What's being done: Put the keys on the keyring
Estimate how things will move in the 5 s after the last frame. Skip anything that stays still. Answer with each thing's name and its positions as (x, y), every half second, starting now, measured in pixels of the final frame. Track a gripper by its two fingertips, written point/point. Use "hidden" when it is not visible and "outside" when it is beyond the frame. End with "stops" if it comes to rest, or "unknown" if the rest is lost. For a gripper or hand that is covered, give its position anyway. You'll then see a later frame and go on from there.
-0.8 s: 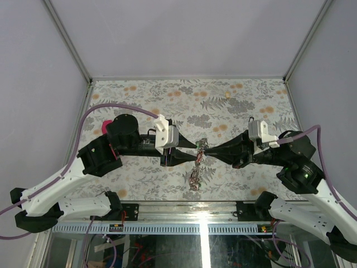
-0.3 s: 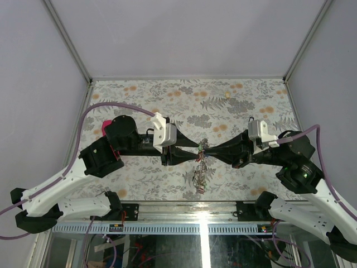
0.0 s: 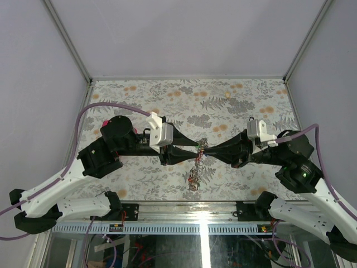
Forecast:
large keyring with tagged keys: (198, 165) (200, 165) (200, 167) (196, 168) (192, 168) (191, 168) (193, 168) (195, 167) (197, 168) (202, 169) (204, 165)
robot's left gripper: (200, 147)/(201, 155) (204, 151)/(204, 155) (203, 153)/(203, 153) (194, 155)/(194, 155) (192, 155)/(192, 156) (192, 156)/(192, 156) (194, 152)/(194, 156) (197, 149)/(197, 153) (198, 150)/(198, 156) (200, 152)/(200, 158) (200, 152)/(200, 159)
robot's right gripper: (203, 150)/(203, 150) (203, 150)/(203, 150) (204, 153)/(204, 148) (200, 156)/(201, 145) (195, 158)/(195, 150) (193, 155)/(193, 155) (197, 155)/(197, 155) (199, 155)/(199, 155) (202, 155)/(202, 155) (202, 154)/(202, 154) (204, 151)/(204, 151)

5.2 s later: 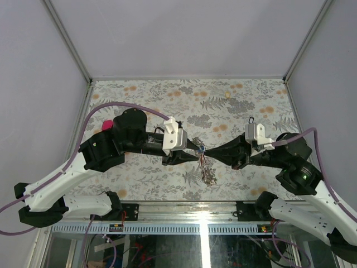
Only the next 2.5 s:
large keyring with tagged keys: (204, 162) (198, 168) (199, 166) (191, 167) (174, 162) (172, 154)
robot's left gripper: (200, 151)/(200, 159) (202, 154)/(202, 155) (200, 158)/(200, 158) (193, 156)/(193, 156) (175, 145)/(175, 146) (159, 136)/(161, 137)
robot's right gripper: (204, 151)/(204, 151) (201, 153)/(201, 153) (208, 149)/(210, 141) (229, 133)/(238, 127) (232, 134)/(243, 130) (218, 141)/(235, 135)

